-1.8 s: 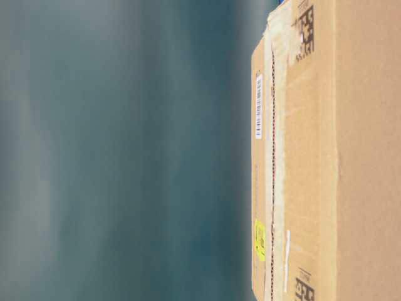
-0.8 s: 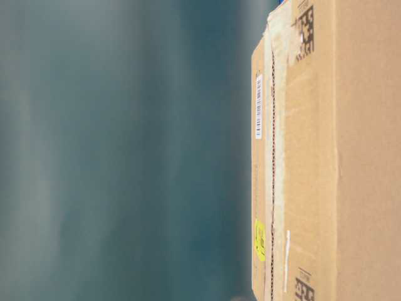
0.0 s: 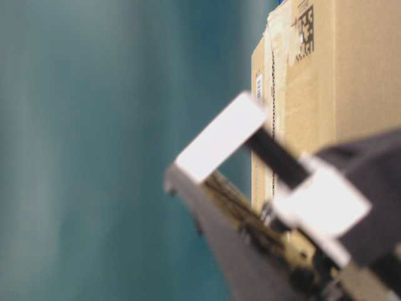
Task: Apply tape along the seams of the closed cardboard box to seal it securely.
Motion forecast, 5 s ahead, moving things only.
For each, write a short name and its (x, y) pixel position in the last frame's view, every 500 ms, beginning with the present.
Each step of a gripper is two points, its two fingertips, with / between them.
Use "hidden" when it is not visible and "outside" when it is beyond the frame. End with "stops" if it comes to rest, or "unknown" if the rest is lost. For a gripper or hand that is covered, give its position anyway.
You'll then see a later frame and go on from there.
strip of brown tape: hidden hidden hidden hidden (355, 29) (227, 92) (254, 131) (271, 157) (273, 163) stops
left gripper: (400, 122)/(400, 138) outside outside outside (326, 41)/(336, 57) (193, 115)/(200, 122) (239, 159)/(245, 166) (270, 188)/(274, 196) (276, 194)/(280, 201) stops
right gripper: outside outside outside outside outside outside outside outside (141, 72)/(134, 72) (180, 162)/(172, 163) (231, 175)/(220, 174)

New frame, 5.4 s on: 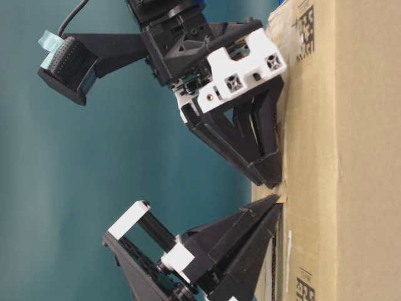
strip of brown tape: (273, 166) (273, 168) (273, 171) (273, 173) (273, 178) stops
left gripper: (277, 195)/(281, 203) (266, 184)/(281, 206) (254, 173)/(281, 209) (243, 163)/(281, 212) (247, 170)/(281, 220) (240, 183)/(276, 231) (237, 174)/(263, 207) (235, 165)/(250, 182) (239, 166)/(248, 174) (254, 183)/(261, 193) (270, 200)/(275, 213)
right gripper: (275, 186)/(262, 184) (276, 184)/(262, 183) (277, 183)/(263, 182) (278, 182)/(263, 181) (278, 181)/(264, 180) (278, 179)/(264, 178) (263, 178)/(250, 177) (247, 178)/(236, 177) (243, 172)/(234, 172) (261, 157)/(253, 162) (278, 141)/(272, 153)

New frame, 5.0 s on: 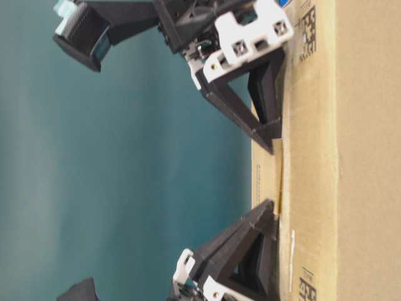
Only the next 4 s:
strip of brown tape: (272, 177) (275, 178) (277, 178) (280, 178) (280, 177) (278, 177) stops
left gripper: (270, 201)/(275, 213) (252, 193)/(261, 202) (256, 172)/(264, 178) (282, 180)/(290, 187) (280, 207)/(289, 213) outside outside outside outside
right gripper: (278, 141)/(272, 152) (256, 150)/(249, 152) (258, 178)/(249, 180) (282, 172)/(272, 175) (287, 150)/(279, 153) outside outside outside outside

